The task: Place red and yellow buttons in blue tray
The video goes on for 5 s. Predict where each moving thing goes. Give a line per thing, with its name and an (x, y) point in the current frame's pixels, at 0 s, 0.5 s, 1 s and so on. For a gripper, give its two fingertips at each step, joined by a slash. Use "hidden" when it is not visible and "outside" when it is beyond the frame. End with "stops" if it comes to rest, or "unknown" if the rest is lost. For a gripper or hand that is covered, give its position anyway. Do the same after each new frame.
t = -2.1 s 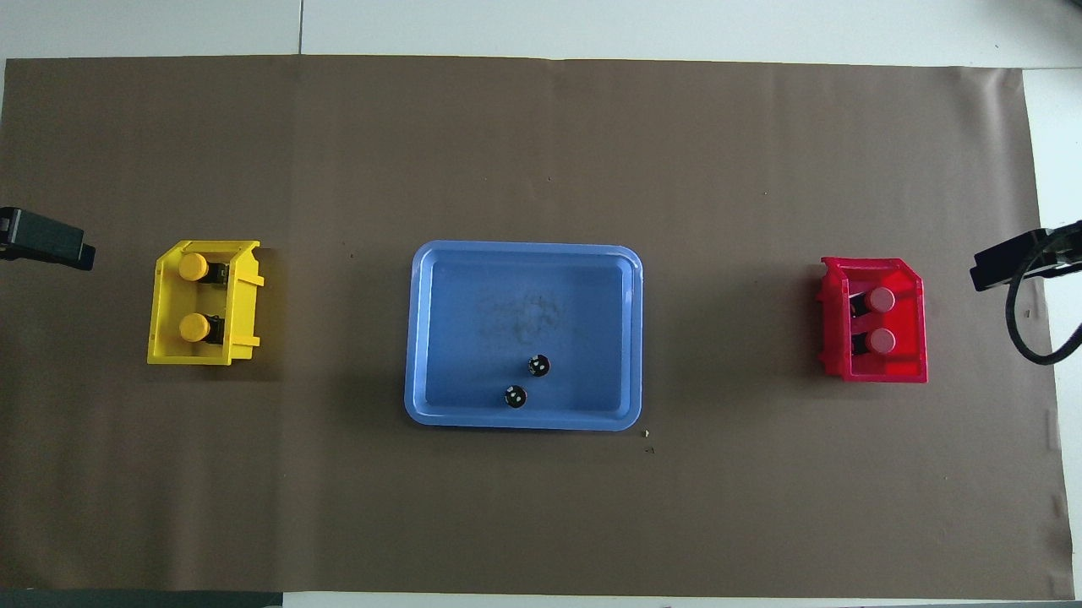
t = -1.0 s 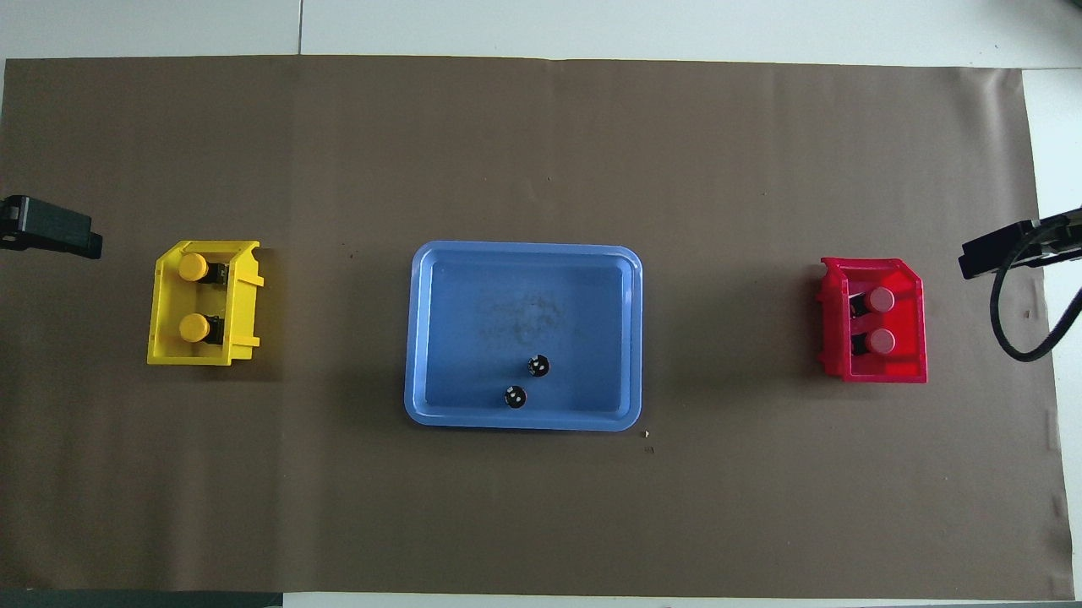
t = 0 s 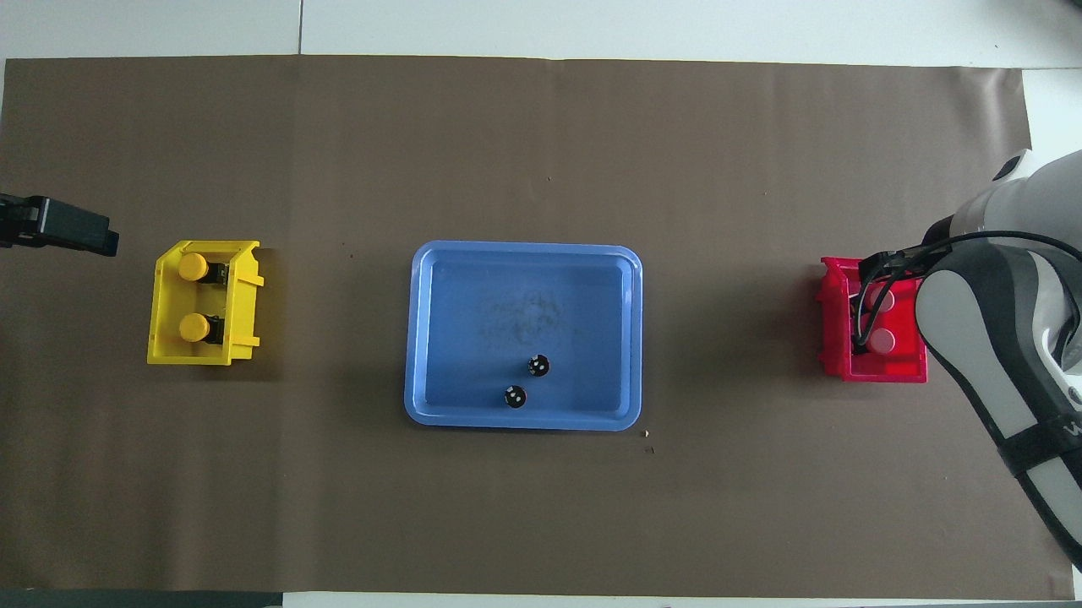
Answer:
robot's left gripper: (104, 242)/(7, 235) (93, 243)/outside (94, 243)/outside (93, 241)/outside (71, 239)/outside (99, 237)/(9, 237) (120, 240)/(35, 240) (125, 238)/(42, 237) (180, 255)/(122, 255) (207, 259)/(157, 259) (211, 260)/(166, 261)
robot's right gripper: (913, 270)/(864, 276) (902, 280)/(858, 286) (896, 286)/(854, 292) (899, 288)/(857, 294) (896, 293)/(854, 299) (894, 293)/(856, 300) (894, 299)/(866, 304) (933, 269)/(903, 277) (772, 241)/(736, 247) (573, 298)/(542, 296) (557, 293)/(529, 290)

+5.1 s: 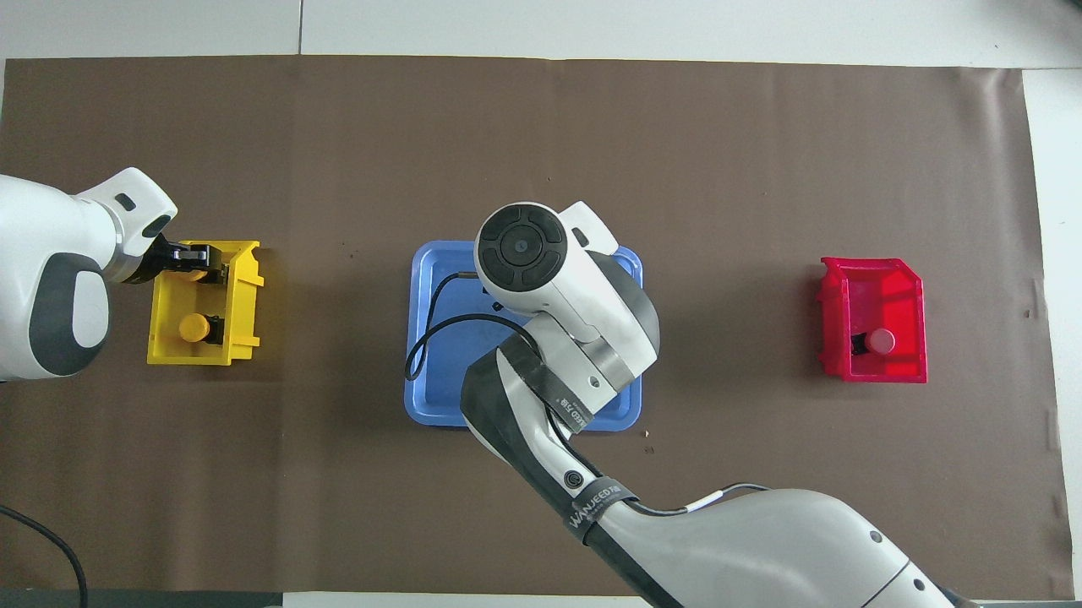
red push button: (874, 341) (874, 341) (874, 341) (874, 341) (874, 341) (874, 341) (874, 341) (886, 319) (701, 283) hidden (598, 301)
yellow push button: (203, 269) (198, 262) (308, 230) hidden hidden (484, 302) stops
robot's left gripper: (211, 261)/(169, 262) (200, 257)/(172, 257) (280, 210)/(249, 216) (475, 279)/(446, 285) (488, 293)/(462, 299) (488, 273)/(427, 288) (290, 247)/(210, 254) (75, 270)/outside (174, 290)/(109, 287) (207, 315)/(159, 314) (212, 324)/(166, 323)
robot's right gripper: (556, 295)/(529, 292) (561, 298)/(521, 293) (704, 243)/(630, 239) (937, 294)/(868, 300) (912, 315)/(863, 320) (909, 325)/(863, 328) (895, 336)/(856, 338) (907, 314)/(879, 319) (749, 254)/(717, 255) (597, 305)/(570, 303) (613, 298)/(583, 295)

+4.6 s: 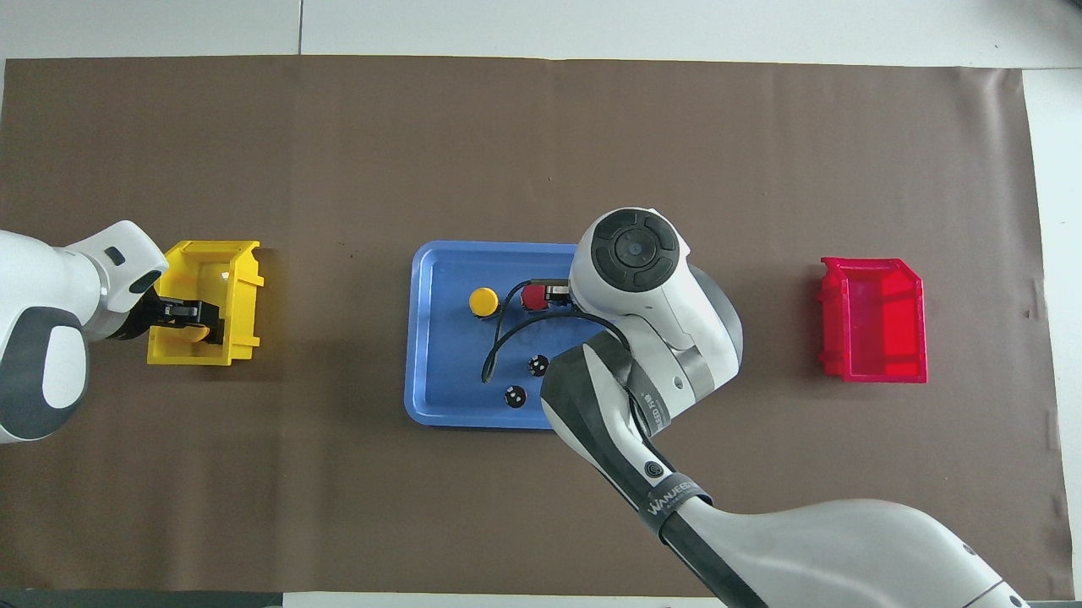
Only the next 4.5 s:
yellow push button: (201, 328) (201, 328) (201, 328) (179, 299) (332, 289) (407, 294) (434, 307) stops
robot's left gripper: (208, 317)/(161, 316) (212, 324)/(168, 323) (206, 326)/(174, 326) (172, 296)/(141, 296) (323, 259)/(292, 266) (434, 297)/(407, 303) (444, 298)/(402, 308) (351, 240)/(276, 248) (145, 233)/(57, 237) (100, 229)/(7, 231)
robot's right gripper: (606, 301)/(579, 299) (625, 296)/(581, 292) (898, 247)/(808, 241) outside/(1001, 268) outside/(1018, 268) outside/(1014, 271) outside/(1010, 271) outside/(1003, 270) stops

